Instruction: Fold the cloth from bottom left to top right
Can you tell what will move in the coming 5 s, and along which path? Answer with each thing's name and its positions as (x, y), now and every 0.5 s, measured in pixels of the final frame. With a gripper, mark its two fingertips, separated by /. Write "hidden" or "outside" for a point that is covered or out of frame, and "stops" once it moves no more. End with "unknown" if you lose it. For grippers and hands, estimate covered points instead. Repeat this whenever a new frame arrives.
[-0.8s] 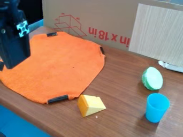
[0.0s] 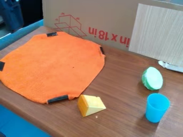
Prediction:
black robot gripper: (12, 32)/(22, 26) outside outside outside outside outside (0, 70)/(3, 64) (1, 70)/(5, 67) (0, 67)/(3, 63) (0, 58)/(2, 55) (12, 46)/(17, 46)

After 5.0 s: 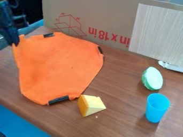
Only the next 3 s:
orange cloth with black tape: (57, 65) (66, 63) (68, 61) (72, 58) (74, 59) (76, 61) (77, 62)
black robot gripper: (12, 46)/(17, 46) (33, 28)/(38, 27) (53, 28)/(58, 27) (73, 29)/(78, 28) (82, 39)/(87, 38) (88, 51)/(93, 51) (90, 55)/(95, 55)

